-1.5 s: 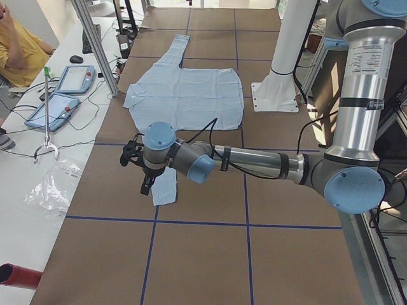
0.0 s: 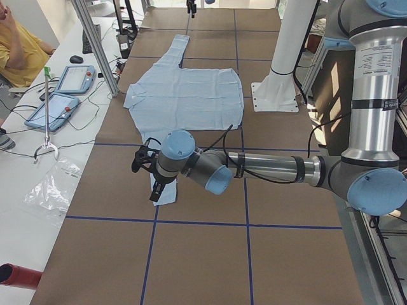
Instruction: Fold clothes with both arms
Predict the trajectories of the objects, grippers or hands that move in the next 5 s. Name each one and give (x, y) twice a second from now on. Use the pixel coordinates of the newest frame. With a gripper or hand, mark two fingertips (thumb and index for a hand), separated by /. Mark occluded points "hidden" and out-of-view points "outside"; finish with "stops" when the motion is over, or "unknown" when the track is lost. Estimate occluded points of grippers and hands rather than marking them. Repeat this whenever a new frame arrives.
robot's right gripper: (193, 19)/(189, 15) (182, 30)/(180, 25) (178, 34)/(175, 30) (178, 35)/(176, 32) (179, 36)/(177, 33) (178, 35)/(177, 35) (176, 35)/(176, 35) (175, 33)/(175, 33) (177, 45)/(177, 45) (171, 73)/(171, 73) (160, 88)/(160, 88)

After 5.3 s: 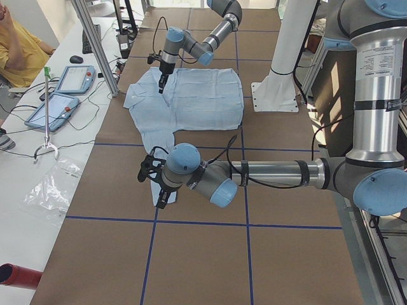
hand on the left: (3, 10)/(1, 4) (3, 10)/(1, 5) (2, 11)/(1, 5) (2, 11)/(1, 5) (2, 11)/(1, 5) (2, 11)/(1, 5) (2, 11)/(1, 5) (2, 11)/(1, 5) (2, 11)/(1, 5) (2, 11)/(1, 5) (17, 20)/(18, 17)
robot's left gripper: (160, 201)/(168, 180) (162, 203)/(170, 181) (167, 205)/(173, 184) (169, 210)/(173, 189) (175, 210)/(176, 190) (172, 207)/(172, 189) (173, 206)/(174, 190) (174, 205)/(174, 190) (174, 203)/(175, 192) (175, 196)/(175, 196) (162, 170)/(162, 170)
robot's right gripper: (161, 93)/(161, 93) (165, 99)/(165, 99) (165, 103)/(168, 99) (167, 98)/(171, 93) (169, 90)/(173, 87) (174, 84)/(177, 81) (174, 83)/(178, 80) (176, 82)/(179, 79) (179, 78)/(182, 75) (180, 77)/(182, 74) (180, 74)/(182, 71)

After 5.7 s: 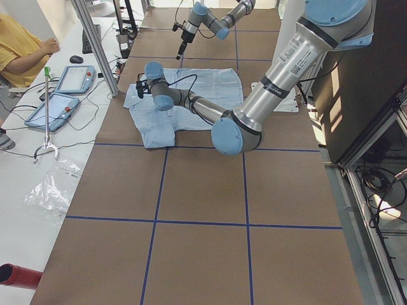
robot's left gripper: (161, 102)/(161, 102) (172, 72)/(172, 72) (178, 63)/(178, 63) (181, 64)/(179, 56) (186, 67)/(185, 54) (189, 82)/(188, 69) (189, 89)/(188, 76) stops
robot's right gripper: (177, 60)/(179, 56) (180, 52)/(183, 48) (182, 48)/(184, 43) (183, 48)/(185, 43) (193, 52)/(196, 48) (215, 62)/(218, 58) (228, 70)/(231, 66) (229, 70)/(233, 67) stops

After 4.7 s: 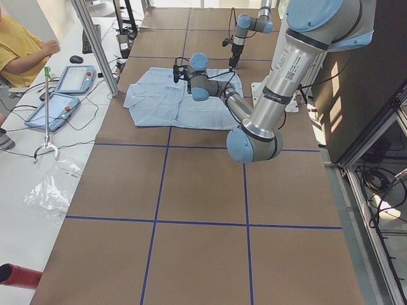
robot's left gripper: (188, 91)/(188, 78) (188, 91)/(188, 78) (188, 91)/(188, 78) (189, 91)/(188, 78) (198, 105)/(196, 92) (215, 113)/(212, 102) (229, 123)/(224, 112) (236, 126)/(231, 117) (237, 128)/(232, 120) (235, 124)/(235, 123) (238, 119)/(238, 119)

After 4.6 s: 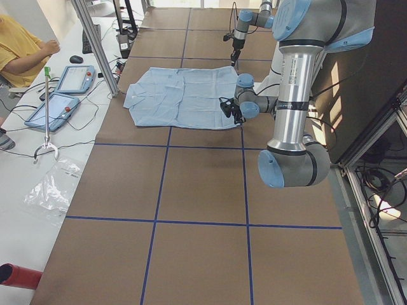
light blue shirt: (186, 98) (181, 98) (177, 98) (173, 97) (169, 97) (165, 96) (162, 96) stops
robot's left gripper: (236, 123)/(236, 123) (237, 118)/(237, 118) (217, 108)/(217, 108) (193, 106)/(193, 106) (172, 105)/(172, 105) (152, 111)/(152, 111) (140, 117)/(140, 117) (137, 118)/(137, 118) (137, 119)/(137, 119) stops
robot's right gripper: (233, 67)/(233, 67) (231, 64)/(231, 64) (223, 58)/(223, 58) (210, 51)/(210, 51) (195, 48)/(195, 48) (179, 49)/(179, 49) (166, 53)/(166, 53) (161, 56)/(161, 56) (158, 57)/(158, 57) (156, 60)/(156, 60) (156, 62)/(156, 62)

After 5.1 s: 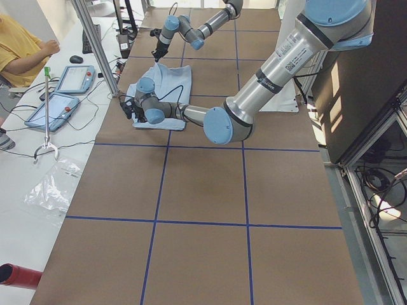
light blue shirt: (162, 98) (162, 98) (162, 98) (162, 98) (162, 98) (162, 98) (164, 97) (180, 89) (194, 83) (203, 81) (212, 78)
robot's left gripper: (139, 122)/(137, 118) (137, 120)/(135, 117) (138, 120)/(136, 117) (139, 121)/(137, 117) (140, 123)/(138, 119) (140, 124)/(138, 120) (140, 124)/(138, 120) (143, 120)/(141, 116) (151, 114)/(150, 110) (164, 108)/(162, 103) (185, 104)/(182, 98)
robot's right gripper: (157, 62)/(157, 62) (155, 61)/(161, 60) (167, 62)/(173, 61) (184, 66)/(191, 64) (187, 69)/(193, 68) (188, 70)/(192, 69) (190, 69)/(190, 69) (210, 63)/(210, 63) (242, 62)/(242, 62) (257, 59)/(259, 57) (237, 56)/(243, 52)

